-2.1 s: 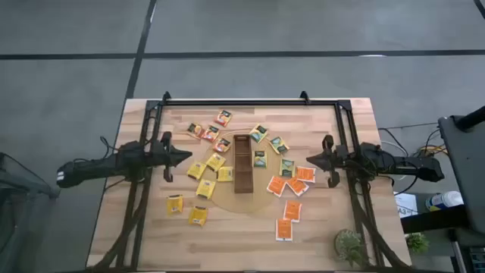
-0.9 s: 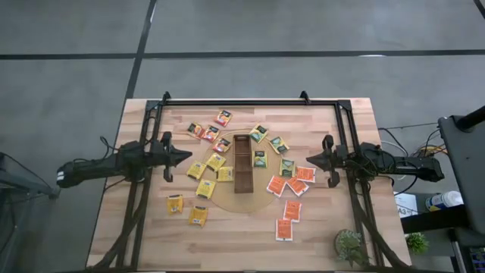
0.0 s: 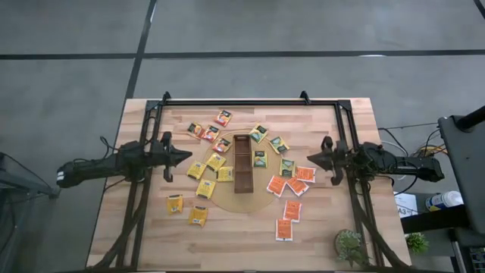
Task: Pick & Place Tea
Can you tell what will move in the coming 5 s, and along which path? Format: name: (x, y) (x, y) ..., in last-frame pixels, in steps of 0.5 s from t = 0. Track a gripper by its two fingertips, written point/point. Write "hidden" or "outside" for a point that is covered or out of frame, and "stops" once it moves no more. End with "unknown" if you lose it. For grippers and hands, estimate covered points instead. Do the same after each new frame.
robot's right gripper: (308, 158)/(308, 158) (324, 140)/(324, 140) (349, 117)/(349, 117) (344, 103)/(344, 103) (325, 102)/(325, 102) (311, 114)/(311, 113) (305, 124)/(305, 124) (304, 144)/(304, 144) (310, 157)/(310, 157) (316, 167)/(316, 167) (320, 169)/(315, 166)

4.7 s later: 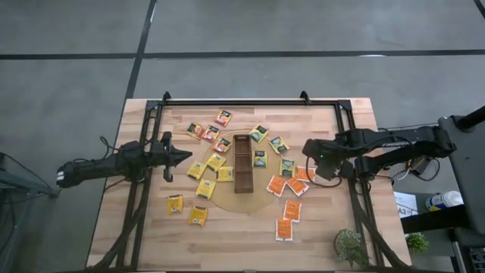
orange tea packet: (305, 174) (305, 174) (305, 174) (305, 174) (305, 174) (305, 174) (300, 168) (288, 160) (274, 153) (265, 153) (256, 154)
robot's right gripper: (316, 165)/(315, 165) (320, 172)/(312, 167) (321, 176)/(311, 172) (318, 176)/(309, 172) (317, 175)/(310, 172) (314, 174)/(314, 174) (312, 168)/(312, 168) (296, 162)/(296, 162) (282, 157)/(282, 157) (281, 157)/(281, 157) (268, 159)/(268, 159)

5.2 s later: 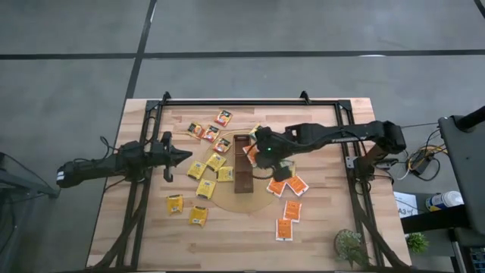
orange tea packet: (252, 154) (242, 146) (233, 138) (235, 138) (241, 139) (247, 139) (250, 138) (244, 136) (243, 139) (247, 140) (247, 139)
robot's right gripper: (259, 160)/(259, 160) (235, 156)/(235, 156) (230, 143)/(230, 142) (231, 141)/(231, 141) (241, 139)/(241, 139) (249, 142)/(249, 142) (250, 140)/(250, 140) (242, 135)/(242, 135) (242, 139)/(242, 139) (246, 141)/(246, 141) (246, 137)/(246, 137)

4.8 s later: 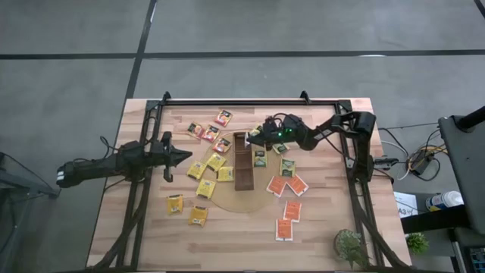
robot's right gripper: (246, 140)/(246, 140) (248, 139)/(248, 139) (248, 138)/(248, 138) (246, 141)/(246, 141) (247, 141)/(247, 141) (248, 143)/(248, 143) (248, 142)/(249, 145) (250, 136)/(249, 137) (248, 141)/(248, 141) (248, 143)/(248, 143) (254, 146)/(254, 146)

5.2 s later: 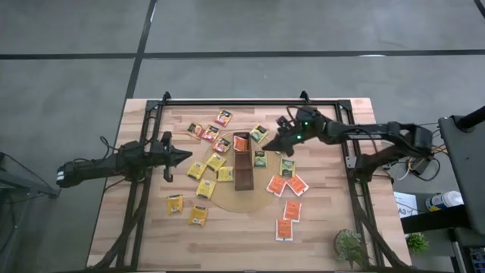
robot's right gripper: (263, 149)/(263, 149) (282, 161)/(282, 161) (289, 168)/(289, 168) (295, 179)/(295, 179) (300, 188)/(300, 188) (305, 191)/(302, 187) (307, 194)/(302, 189) (302, 194)/(298, 190) (300, 191)/(300, 191) (284, 187)/(284, 187) (261, 165)/(261, 165)

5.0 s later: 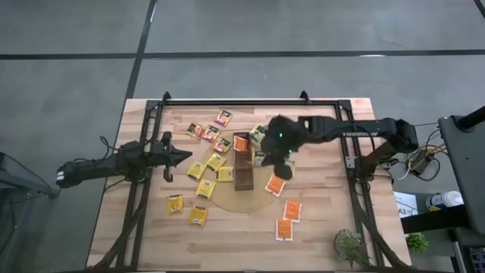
robot's right gripper: (261, 165)/(261, 165) (246, 147)/(246, 147) (235, 140)/(235, 140) (238, 134)/(238, 134) (246, 138)/(246, 138) (246, 137)/(246, 137) (246, 138)/(247, 138) (243, 137)/(249, 138) (253, 151)/(256, 146) (271, 171)/(271, 164) (284, 188)/(283, 181)

